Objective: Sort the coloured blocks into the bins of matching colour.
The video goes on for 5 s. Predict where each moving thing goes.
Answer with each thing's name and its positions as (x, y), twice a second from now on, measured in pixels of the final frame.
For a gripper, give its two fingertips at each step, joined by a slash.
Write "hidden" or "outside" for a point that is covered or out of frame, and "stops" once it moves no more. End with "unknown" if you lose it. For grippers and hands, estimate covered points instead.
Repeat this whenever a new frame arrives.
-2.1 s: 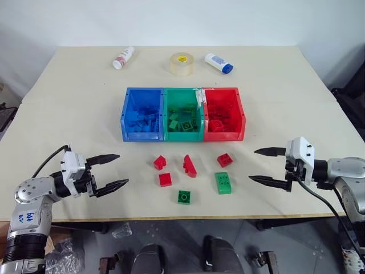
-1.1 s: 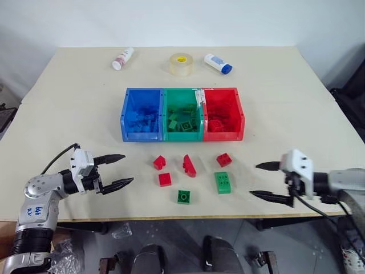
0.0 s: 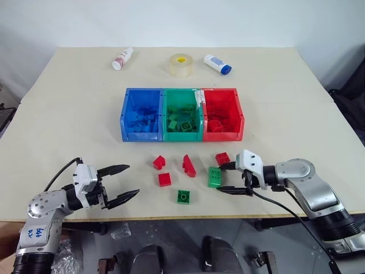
long green block: (215, 177) (195, 127) (182, 113) stops
red studded square block: (223, 159) (223, 159) (222, 159) (223, 159) (223, 158) (224, 153) (222, 127) (224, 109) stops
left gripper: (130, 166)/(140, 190) (133, 160)/(143, 183) (133, 156)/(143, 180) (132, 154)/(142, 178) (136, 153)/(143, 177) (138, 157)/(144, 182) (138, 156)/(145, 183) (137, 156)/(144, 182) (137, 156)/(143, 182) (136, 163)/(141, 190) (135, 172)/(142, 200)
right gripper: (219, 167)/(216, 188) (202, 119)/(193, 140) (192, 101)/(180, 122) (228, 139)/(220, 164) (260, 160)/(253, 183) (226, 144)/(219, 164) (226, 121)/(216, 135) (235, 120)/(226, 138) (255, 163)/(252, 190) (228, 180)/(229, 210) (183, 188)/(186, 216)

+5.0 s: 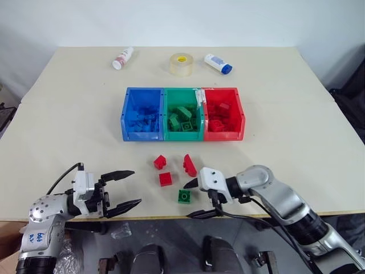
dark green square block: (184, 196) (181, 191) (178, 123) (177, 119) (178, 119) (179, 119) (180, 119) (179, 119) stops
long curved red block: (189, 165) (188, 165) (188, 165) (187, 166) (188, 166) (188, 166) (189, 166) (192, 157) (201, 133) (220, 106) (213, 111)
left gripper: (135, 172)/(142, 200) (134, 167)/(143, 195) (135, 158)/(144, 185) (138, 154)/(145, 180) (137, 153)/(144, 178) (135, 152)/(141, 178) (136, 156)/(141, 183) (135, 159)/(142, 186) (137, 157)/(143, 183) (137, 155)/(144, 182) (134, 160)/(141, 186)
right gripper: (183, 188)/(186, 216) (180, 185)/(179, 199) (182, 117)/(173, 131) (187, 106)/(176, 127) (223, 145)/(218, 169) (237, 160)/(231, 184) (200, 155)/(192, 175) (193, 153)/(185, 165) (206, 134)/(197, 141) (233, 116)/(225, 129) (247, 146)/(244, 169)

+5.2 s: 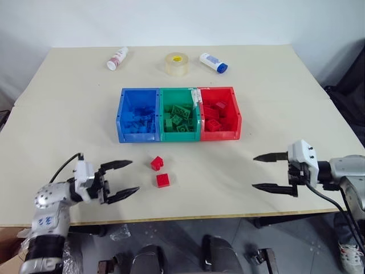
long green block: (181, 112) (183, 112) (184, 112) (185, 112) (188, 112) (192, 112) hidden hidden (189, 112) stops
red studded square block: (220, 107) (222, 107) (223, 108) (225, 108) (227, 108) (231, 109) (233, 109) (233, 109) (230, 108) stops
dark green square block: (176, 120) (179, 120) (179, 120) (181, 120) (183, 120) hidden hidden hidden (185, 119) stops
long curved red block: (210, 112) (212, 112) (213, 112) (215, 113) (218, 113) (222, 114) (224, 114) (223, 114) (220, 114) stops
red square block: (163, 180) (164, 180) (165, 180) (166, 179) (170, 178) (193, 149) (224, 121) (238, 117) (235, 117) stops
small red block: (157, 163) (159, 163) (159, 163) (161, 161) (163, 160) (166, 160) (168, 161) (167, 161) (165, 160) stops
left gripper: (133, 162)/(140, 188) (114, 172)/(124, 198) (138, 177)/(148, 205) (164, 172)/(172, 198) (173, 169)/(179, 186) (195, 142)/(201, 154) (222, 102)/(233, 118) (218, 96)/(231, 120) (163, 141)/(171, 166) (134, 156)/(142, 181) (138, 154)/(147, 178)
right gripper: (253, 159)/(252, 185) (242, 150)/(242, 177) (229, 149)/(229, 175) (229, 150)/(227, 176) (236, 149)/(232, 174) (251, 144)/(242, 169) (260, 144)/(246, 167) (258, 143)/(245, 166) (247, 142)/(239, 167) (242, 147)/(238, 172) (239, 151)/(238, 176)

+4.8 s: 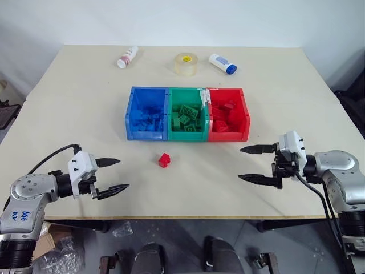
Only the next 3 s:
small red block: (164, 160) (164, 160) (165, 158) (186, 134) (216, 106) (223, 113) (230, 119)
left gripper: (120, 161)/(129, 185) (158, 149)/(165, 171) (171, 150)/(175, 166) (191, 128)/(195, 141) (210, 95)/(217, 112) (191, 94)/(200, 114) (172, 93)/(183, 117)
right gripper: (240, 150)/(238, 176) (240, 153)/(237, 178) (243, 155)/(239, 181) (250, 151)/(241, 176) (254, 144)/(243, 168) (253, 138)/(243, 162) (252, 131)/(242, 156)

